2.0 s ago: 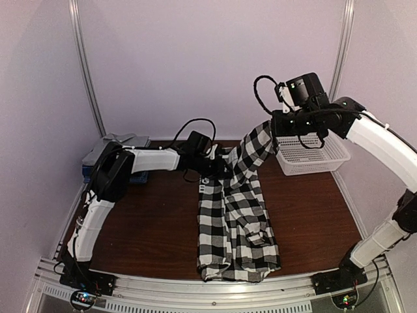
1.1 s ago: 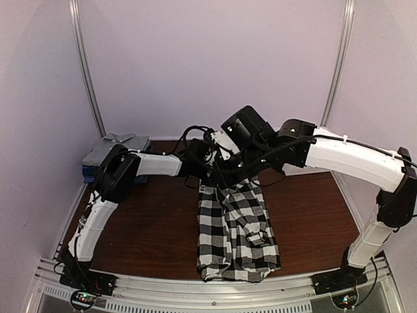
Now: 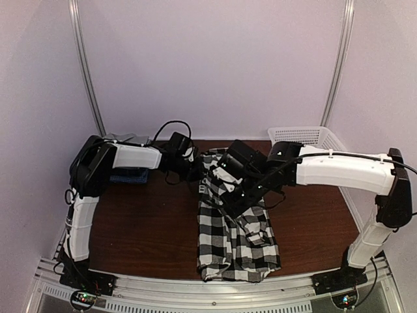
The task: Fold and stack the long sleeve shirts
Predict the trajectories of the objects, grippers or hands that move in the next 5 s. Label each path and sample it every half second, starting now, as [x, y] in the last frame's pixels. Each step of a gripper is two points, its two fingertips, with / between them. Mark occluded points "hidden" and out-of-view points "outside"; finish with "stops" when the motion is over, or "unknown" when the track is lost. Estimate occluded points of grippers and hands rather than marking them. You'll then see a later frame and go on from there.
left gripper: [206, 175]/[202, 180] [199, 179]/[196, 183] [200, 184]/[198, 187] [204, 187]/[201, 191] [215, 195]/[211, 198] [213, 206]/[209, 209] [218, 178]/[214, 182] [218, 162]/[215, 167] [214, 160]/[212, 164] [211, 157]/[209, 161] [206, 155]/[203, 156]
right gripper: [227, 215]/[229, 217] [224, 205]/[228, 209] [232, 185]/[236, 194] [238, 183]/[238, 191] [241, 186]/[242, 190] [244, 186]/[245, 190] [239, 175]/[241, 179] [237, 171]/[239, 176] [238, 174]/[239, 178] [238, 176]/[240, 181] [245, 173]/[248, 178]

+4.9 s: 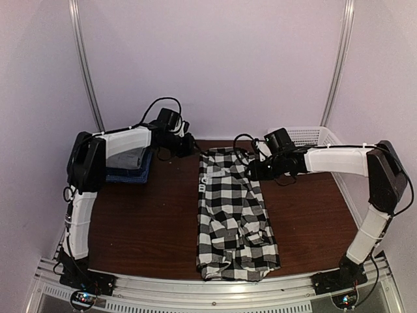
black and white checkered shirt: [235, 218] [235, 218] [235, 218] [224, 209] [213, 199] [210, 196] [210, 196] [210, 196] [210, 196] [209, 203] [209, 207]
left gripper: [206, 153]/[203, 154] [205, 169]/[203, 171] [205, 170]/[203, 172] [196, 159]/[194, 162] [188, 150]/[186, 153] [184, 163]/[181, 166] [178, 191]/[176, 194] [177, 215]/[174, 218] [180, 226]/[178, 230] [180, 238]/[177, 242] [180, 240]/[177, 244]
right gripper: [244, 173]/[247, 177] [254, 179]/[256, 183] [258, 186]/[260, 190] [258, 192]/[260, 196] [256, 196]/[258, 200] [253, 203]/[255, 207] [250, 212]/[251, 216] [246, 217]/[248, 220] [243, 224]/[246, 228] [245, 234]/[249, 239] [246, 234]/[249, 239]

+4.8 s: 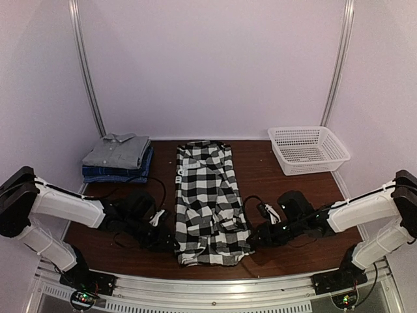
black and white checkered shirt: [209, 207] [209, 207] [209, 207] [209, 207] [209, 212] [209, 215] [209, 216] [209, 217] [210, 216] [207, 201] [205, 186]
left gripper: [179, 245]/[177, 248] [181, 235]/[178, 239] [186, 228]/[183, 232] [189, 232]/[186, 236] [186, 236]/[184, 240] [184, 240]/[182, 243] [186, 242]/[183, 245] [189, 246]/[186, 250] [196, 248]/[194, 250] [192, 223]/[190, 225] [185, 199]/[183, 205]
right gripper: [246, 240]/[250, 245] [244, 228]/[247, 233] [235, 225]/[238, 230] [237, 228]/[239, 232] [239, 230]/[242, 235] [239, 231]/[242, 236] [238, 231]/[240, 236] [237, 232]/[240, 236] [237, 232]/[239, 236] [230, 213]/[233, 217] [225, 194]/[228, 197]

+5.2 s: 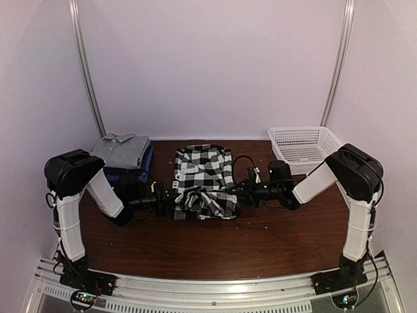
left gripper: [184, 194]/[182, 203] [187, 192]/[185, 197] [189, 190]/[187, 193] [191, 190]/[188, 193] [191, 190]/[189, 192] [185, 190]/[183, 194] [184, 187]/[182, 191] [184, 183]/[181, 187] [185, 180]/[182, 192] [182, 177]/[179, 186] [182, 174]/[179, 180]
right gripper: [225, 190]/[227, 193] [231, 190]/[234, 194] [231, 196]/[235, 200] [207, 215]/[210, 220] [191, 213]/[195, 218] [187, 185]/[190, 189] [189, 177]/[191, 182] [197, 172]/[203, 181] [198, 187]/[207, 194] [208, 169]/[215, 178] [210, 165]/[215, 175]

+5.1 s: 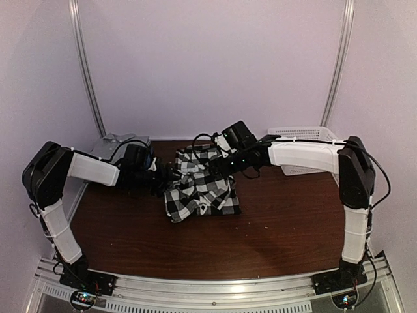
right gripper: [209, 167]/[214, 177] [197, 184]/[201, 192] [189, 178]/[192, 185] [180, 177]/[183, 183] [179, 170]/[182, 175] [197, 163]/[201, 169] [221, 169]/[227, 178] [225, 169]/[228, 176] [227, 169]/[230, 174] [229, 169]/[233, 176] [233, 175]/[238, 185]

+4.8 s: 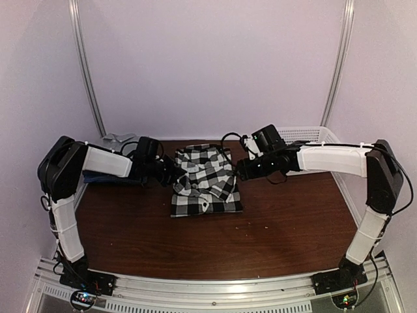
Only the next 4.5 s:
left gripper: [187, 171]/[184, 175] [188, 170]/[184, 174] [188, 170]/[184, 174] [188, 170]/[184, 174] [188, 170]/[184, 174] [190, 165]/[185, 173] [191, 161]/[185, 173] [190, 161]/[185, 173] [189, 161]/[184, 172] [187, 165]/[183, 172]
right gripper: [235, 169]/[240, 179] [229, 190]/[233, 199] [222, 194]/[225, 200] [220, 192]/[223, 197] [202, 174]/[204, 176] [199, 166]/[203, 171] [198, 163]/[203, 170] [200, 167]/[204, 175] [200, 172]/[205, 181] [193, 186]/[198, 193]

